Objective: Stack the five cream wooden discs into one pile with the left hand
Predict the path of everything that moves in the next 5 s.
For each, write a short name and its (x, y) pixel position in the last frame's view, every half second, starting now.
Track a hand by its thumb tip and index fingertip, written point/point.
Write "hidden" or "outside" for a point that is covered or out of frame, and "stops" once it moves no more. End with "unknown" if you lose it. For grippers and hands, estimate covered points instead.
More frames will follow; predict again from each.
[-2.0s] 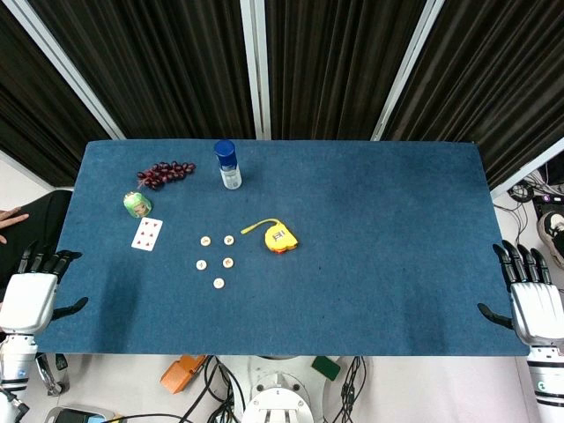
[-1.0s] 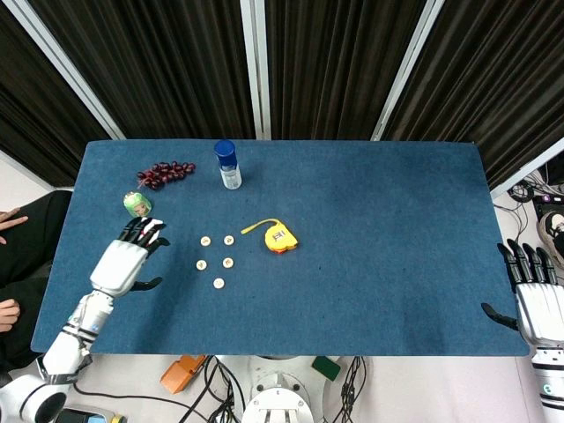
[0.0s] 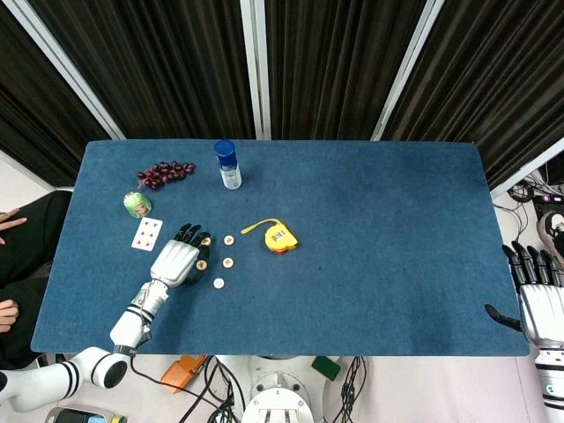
cream wooden disc: (201, 264) (200, 264) (204, 247) (208, 238) (207, 239) (205, 240) (204, 241) hidden hidden hidden hidden
left robot hand: (202, 271)/(204, 258) (199, 271)/(202, 258) (204, 253)/(207, 240) (207, 244)/(209, 232) (206, 246)/(207, 233) (205, 247)/(206, 234) (208, 249)/(211, 232) (227, 271)/(236, 250) (226, 270)/(232, 255) (226, 269)/(230, 256) (223, 263)/(226, 251)
right robot hand: (486, 306)/(502, 246) (486, 306)/(504, 246) (486, 306)/(505, 247) (490, 308)/(509, 249) (491, 308)/(510, 249) (491, 308)/(511, 249) (491, 308)/(511, 248) (493, 308)/(513, 249) stops

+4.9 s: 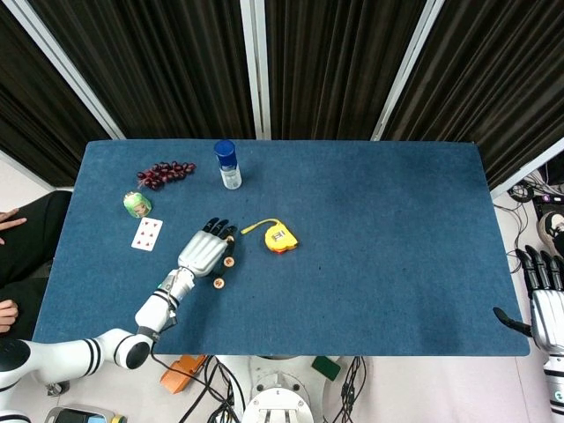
cream wooden disc: (228, 262) (214, 237) (207, 238) (204, 239) (204, 239) (204, 239) hidden hidden hidden hidden (204, 239)
cream wooden disc: (228, 240) (228, 240) (228, 240) (228, 240) (228, 240) (228, 240) (228, 240) (228, 240) (228, 239) (227, 237) (208, 238)
left robot hand: (226, 268)/(229, 256) (211, 244)/(213, 231) (205, 245)/(207, 232) (203, 246)/(204, 233) (203, 246)/(204, 233) (207, 247)/(210, 230) (228, 248)/(232, 231) (231, 247)/(233, 232) (228, 246)/(229, 233) (226, 243)/(227, 231) (208, 244)/(209, 232)

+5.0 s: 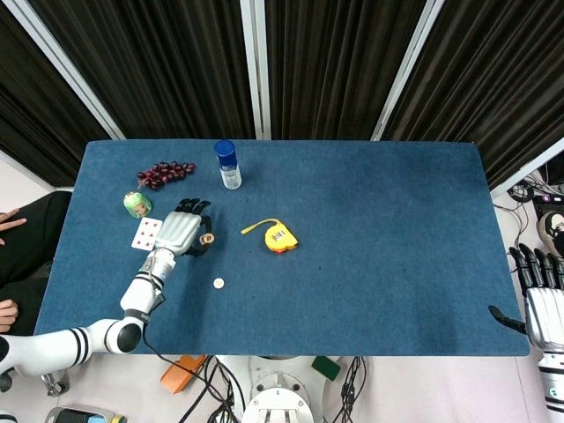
cream wooden disc: (219, 283) (219, 283) (219, 283) (219, 283) (219, 283) (219, 283) (219, 283) (219, 283) (217, 270) (211, 241) (204, 235)
left robot hand: (208, 244)/(209, 232) (204, 243)/(204, 231) (202, 243)/(202, 231) (202, 243)/(202, 231) (204, 246)/(207, 229) (214, 278)/(220, 259) (216, 290)/(221, 274) (216, 289)/(220, 277) (215, 276)/(218, 264) (211, 248)/(213, 235) (204, 241)/(205, 229)

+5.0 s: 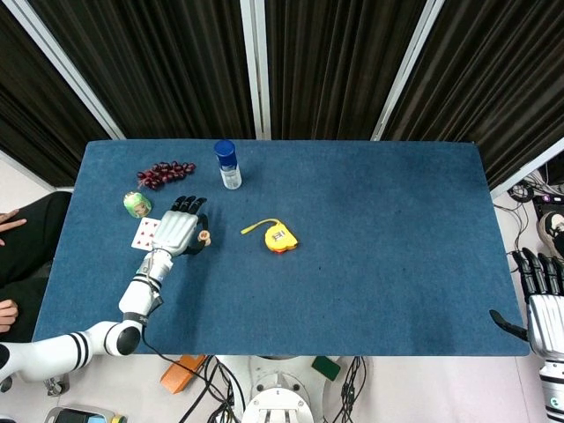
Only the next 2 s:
left robot hand: (204, 241)/(205, 229) (202, 242)/(203, 230) (201, 244)/(202, 229) (195, 241)/(198, 220) (148, 250)/(144, 218)

